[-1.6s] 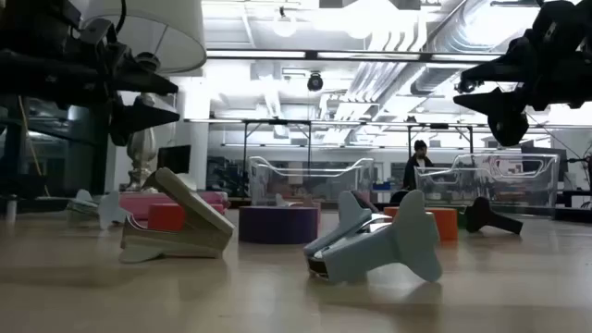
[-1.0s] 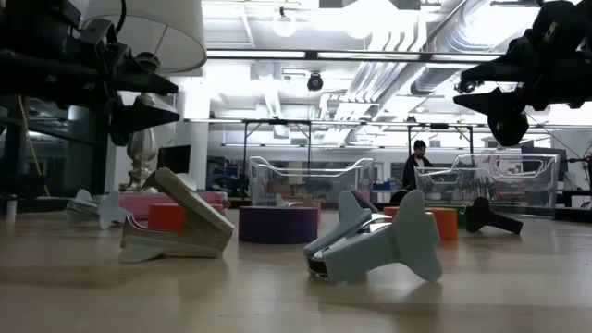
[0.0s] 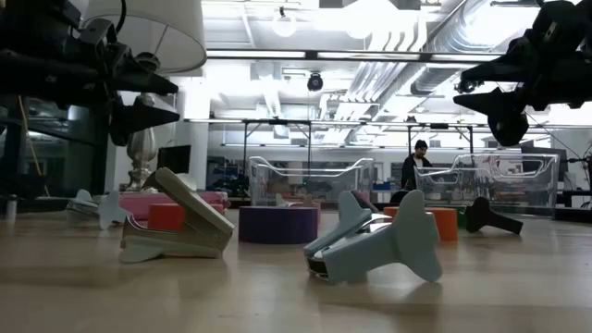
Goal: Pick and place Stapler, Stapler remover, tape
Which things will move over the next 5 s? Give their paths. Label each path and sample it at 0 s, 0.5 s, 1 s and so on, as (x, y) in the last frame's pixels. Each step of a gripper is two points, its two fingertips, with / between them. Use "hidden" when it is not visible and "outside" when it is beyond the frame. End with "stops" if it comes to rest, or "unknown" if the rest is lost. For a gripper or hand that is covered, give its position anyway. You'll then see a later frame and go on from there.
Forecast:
robot's right gripper: (462, 79)/(455, 101) (462, 79)/(455, 101) (462, 79)/(455, 101) (462, 79)/(455, 101) (462, 79)/(455, 101) (464, 80)/(458, 105) (459, 93)/(461, 117) (455, 110)/(467, 131) (456, 131)/(475, 144) (461, 163)/(497, 173) (458, 201)/(497, 205)

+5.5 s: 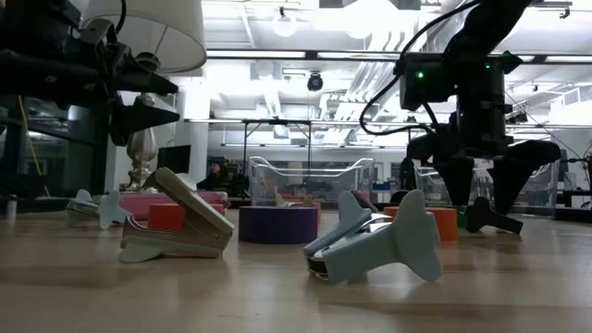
green tape roll: (475, 217) (475, 217) (478, 217) (470, 189) (456, 141) (461, 118) (466, 136) (449, 149) (441, 166) (444, 182) (447, 198)
robot's left gripper: (179, 119)/(177, 93) (179, 119)/(177, 93) (179, 119)/(177, 93) (179, 120)/(177, 93) (178, 121)/(177, 95) (178, 123)/(176, 97) (178, 123)/(176, 97) (177, 124)/(176, 99) (175, 132)/(174, 107) stops
robot's right gripper: (463, 216)/(500, 217) (472, 216)/(492, 217) (486, 230)/(495, 230) (484, 223)/(490, 223) (450, 155)/(453, 156) (483, 121)/(487, 121) (477, 143)/(481, 142) (458, 151)/(462, 151) (448, 169)/(453, 169) (450, 185)/(458, 185) (450, 185)/(464, 186)

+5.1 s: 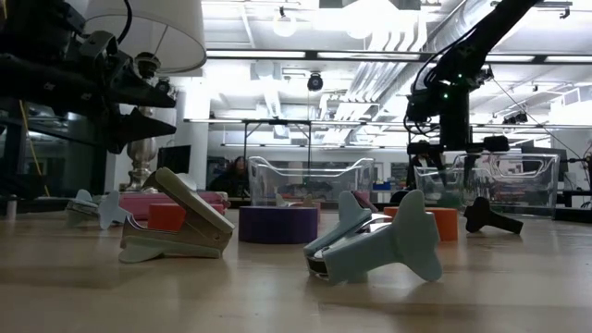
robot's right gripper: (449, 185)/(464, 186) (445, 173)/(466, 173) (436, 152)/(456, 154) (428, 141)/(446, 143) (431, 131)/(446, 134) (435, 125)/(447, 129) (458, 116)/(459, 125) (491, 122)/(454, 134) (476, 198)/(428, 196) (468, 217)/(423, 211) (471, 238)/(426, 231)

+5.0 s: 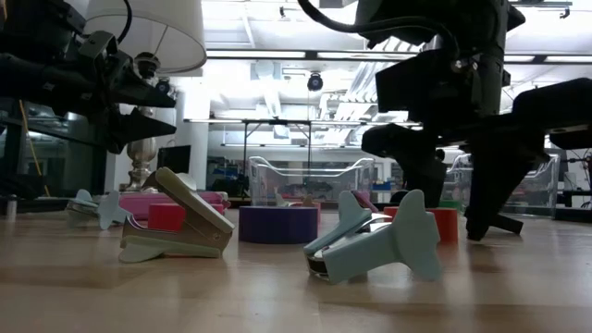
orange tape roll: (421, 224) (428, 224) (425, 164) (433, 127) (449, 133) (464, 153) (468, 173) (462, 197) (460, 208) stops
robot's right gripper: (471, 238)/(426, 231) (454, 235)/(443, 233) (427, 157)/(425, 159) (422, 124)/(423, 125) (438, 136)/(440, 136) (454, 158)/(456, 158) (456, 181)/(459, 181) (451, 185)/(460, 185) (443, 175)/(457, 176) (426, 147)/(434, 152) (435, 140)/(441, 148)

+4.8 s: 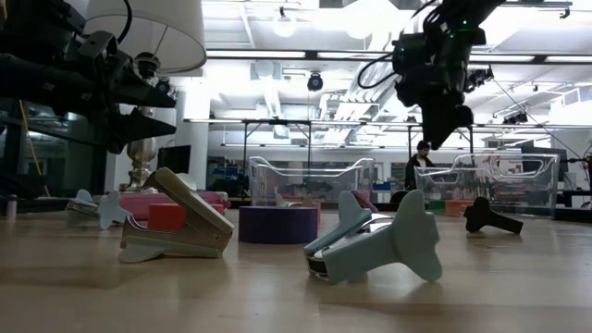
black stapler: hidden hidden hidden hidden hidden hidden hidden hidden hidden (582, 213) (569, 214)
robot's right gripper: (427, 142)/(434, 148) (444, 134)/(450, 145) (506, 179)/(509, 188) (545, 188)/(579, 195) outside outside outside outside outside outside outside

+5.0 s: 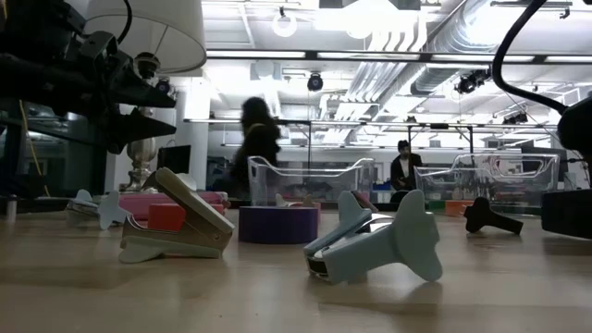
black stapler: (569, 214) (552, 197) (536, 152) (462, 101) (388, 51) hidden hidden hidden (315, 6) (319, 11) (316, 12)
robot's left gripper: (175, 132)/(174, 108) (175, 132)/(174, 108) (175, 132)/(174, 108) (175, 132)/(174, 108) (175, 132)/(174, 108) (179, 115)/(175, 86) outside outside outside outside outside
robot's right gripper: outside outside outside (513, 85)/(524, 106) (386, 59)/(398, 76) (325, 31)/(337, 53) outside outside outside outside outside

